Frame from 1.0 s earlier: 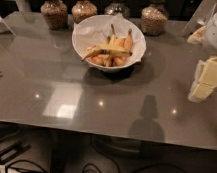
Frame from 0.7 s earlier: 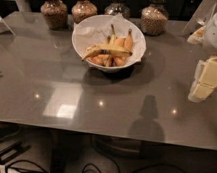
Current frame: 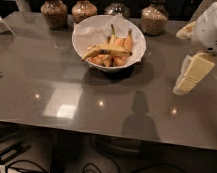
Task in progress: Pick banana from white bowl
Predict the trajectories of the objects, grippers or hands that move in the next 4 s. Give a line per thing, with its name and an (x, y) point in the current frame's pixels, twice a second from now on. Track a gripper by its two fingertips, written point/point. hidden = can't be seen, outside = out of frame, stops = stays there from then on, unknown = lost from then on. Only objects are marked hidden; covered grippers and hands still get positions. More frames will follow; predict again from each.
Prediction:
robot gripper: (177, 92)/(177, 35) (152, 78)/(158, 24) (131, 64)/(140, 13) (128, 63)/(135, 12) (120, 60)/(126, 12) (113, 58)/(115, 20) (108, 58)/(111, 30) (107, 59)/(107, 38) (105, 56)/(105, 42)

